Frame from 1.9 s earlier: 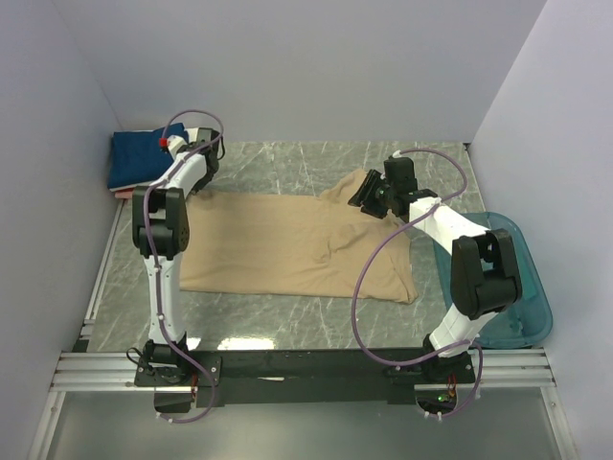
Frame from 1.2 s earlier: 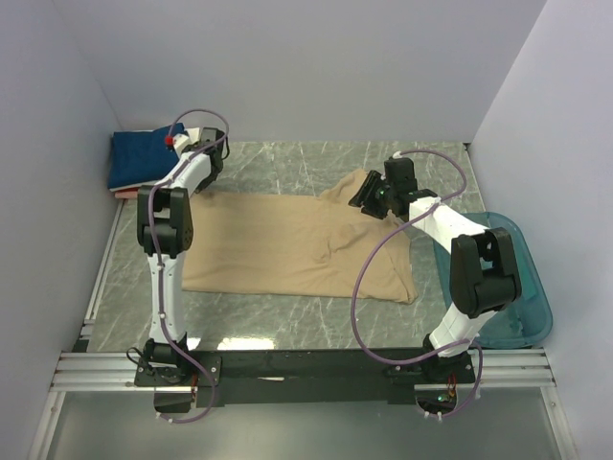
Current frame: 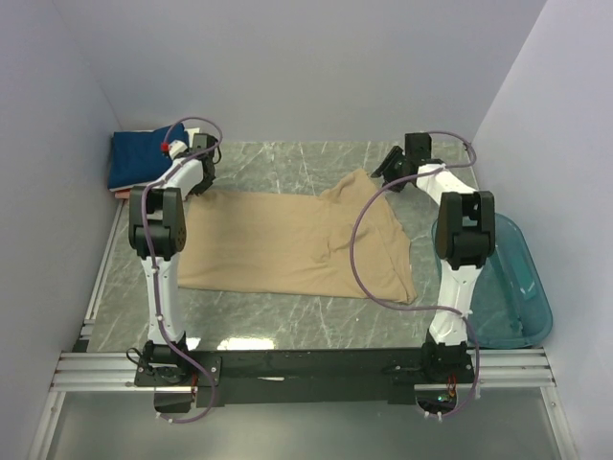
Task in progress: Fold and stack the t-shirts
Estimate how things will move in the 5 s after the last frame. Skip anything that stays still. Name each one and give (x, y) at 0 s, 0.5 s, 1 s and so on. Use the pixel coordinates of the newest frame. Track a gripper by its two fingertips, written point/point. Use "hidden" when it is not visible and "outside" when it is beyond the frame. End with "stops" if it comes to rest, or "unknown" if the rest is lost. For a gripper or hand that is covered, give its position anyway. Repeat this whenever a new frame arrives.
robot's right gripper: (372, 176)/(382, 184) (361, 163)/(371, 171) (340, 172)/(351, 179) (344, 178)/(354, 184) (348, 181)/(348, 181) (358, 177)/(358, 177) (366, 184)/(366, 184) (376, 198)/(376, 198) (379, 213)/(379, 213) stops

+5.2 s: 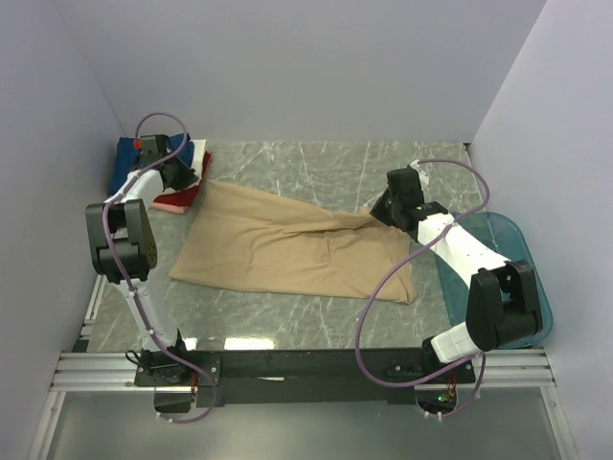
tan t-shirt: (287, 245) (289, 248) (290, 249) (290, 249) (290, 249) (290, 249) (288, 246) (287, 250) (290, 258) (293, 263) (295, 270)
robot's left gripper: (196, 179)/(198, 178) (205, 181)/(207, 179) (219, 189)/(224, 185) (215, 189)/(221, 184) (216, 187)/(221, 183) (218, 186)/(218, 186) (208, 181)/(208, 181) (192, 190)/(192, 190) (186, 209)/(186, 209) (188, 245)/(188, 245) (183, 267)/(183, 267)
robot's right gripper: (375, 211)/(375, 211) (375, 216)/(375, 216) (374, 216)/(374, 216) (373, 215)/(373, 215) (372, 215)/(372, 215) (371, 216)/(371, 216) (374, 215)/(374, 215) (380, 218)/(380, 218) (376, 239)/(376, 239) (368, 259)/(368, 259) (365, 274)/(365, 274)

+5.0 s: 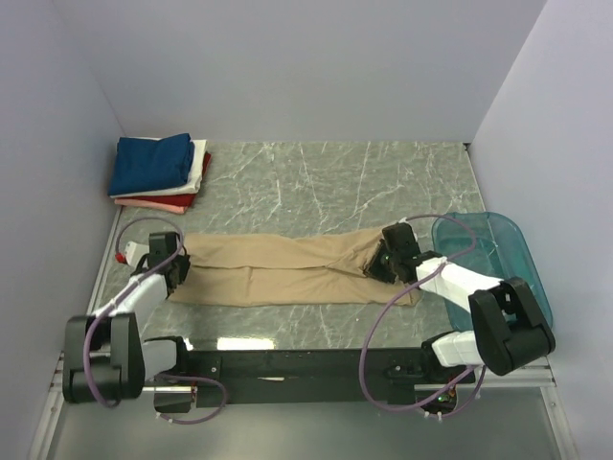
tan t-shirt: (295, 269) (298, 285) (298, 285) (298, 285) (298, 285) (297, 277) (296, 265) (296, 264) (296, 272) (296, 280) (296, 281)
robot's left gripper: (184, 265)/(184, 265) (180, 275)/(180, 275) (176, 265)/(176, 265) (177, 264)/(177, 264) (178, 263)/(178, 263) (177, 237)/(177, 237) (177, 212)/(177, 212) (177, 210)/(177, 210) (173, 225)/(173, 225) (174, 246)/(174, 246) (172, 254)/(172, 254)
robot's right gripper: (365, 273)/(365, 273) (370, 290)/(371, 291) (372, 270)/(381, 275) (368, 270)/(378, 275) (369, 276)/(369, 276) (373, 235)/(373, 235) (373, 199)/(373, 199) (375, 192)/(375, 192) (373, 228)/(373, 228) (367, 260)/(367, 260) (367, 256)/(367, 256)

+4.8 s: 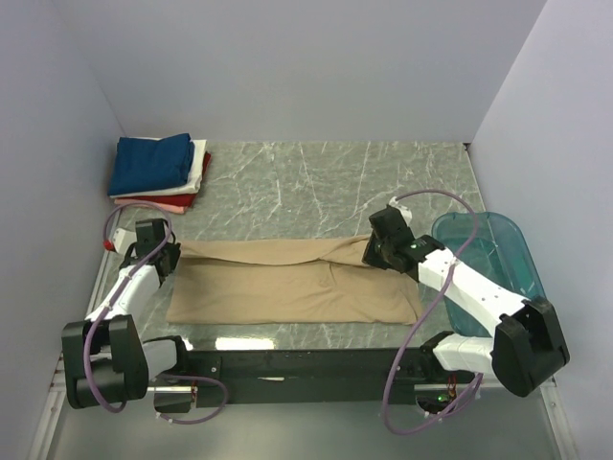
robot's left gripper: (174, 254)/(174, 254) (171, 258)/(171, 258) (168, 273)/(174, 254) (169, 263)/(178, 240) (184, 254)/(195, 234) (227, 243)/(243, 229) (232, 241)/(248, 229) stops
robot's right gripper: (366, 258)/(366, 258) (371, 263)/(371, 263) (362, 273)/(373, 276) (357, 259)/(368, 262) (364, 261)/(375, 265) (393, 281)/(402, 287) (397, 281)/(399, 283) (402, 279)/(402, 279) (400, 280)/(400, 280) (397, 282)/(398, 282) (395, 277)/(397, 279)

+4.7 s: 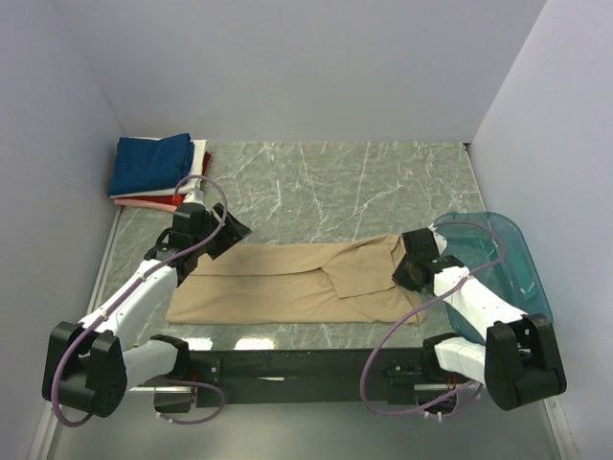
robot's right gripper: (397, 280)/(398, 281) (393, 276)/(394, 277) (394, 278)/(396, 279) (394, 281)/(395, 281) (397, 280)/(397, 280) (398, 282)/(398, 282) (387, 277)/(387, 277) (371, 270)/(371, 270) (362, 258)/(362, 258) (365, 267)/(365, 267) (373, 299)/(381, 303)

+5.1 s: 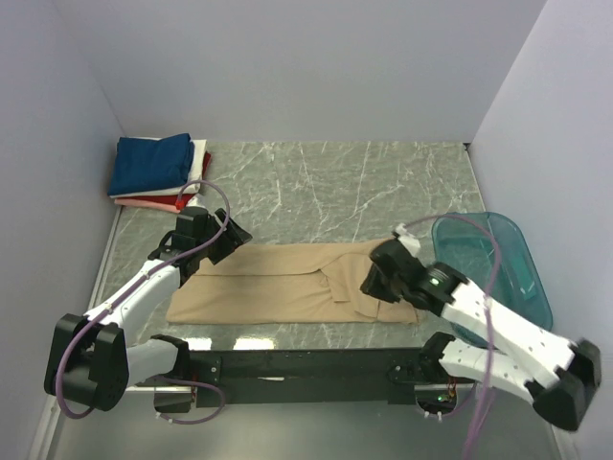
robot's right gripper: (362, 287)/(370, 290) (329, 292)/(338, 292) (330, 293)/(337, 292) (335, 293)/(335, 293) (321, 281)/(321, 281) (321, 290)/(331, 289) (368, 301)/(378, 305) (366, 298)/(374, 301) (376, 299)/(376, 299) (377, 311)/(377, 311) (367, 282)/(376, 286)

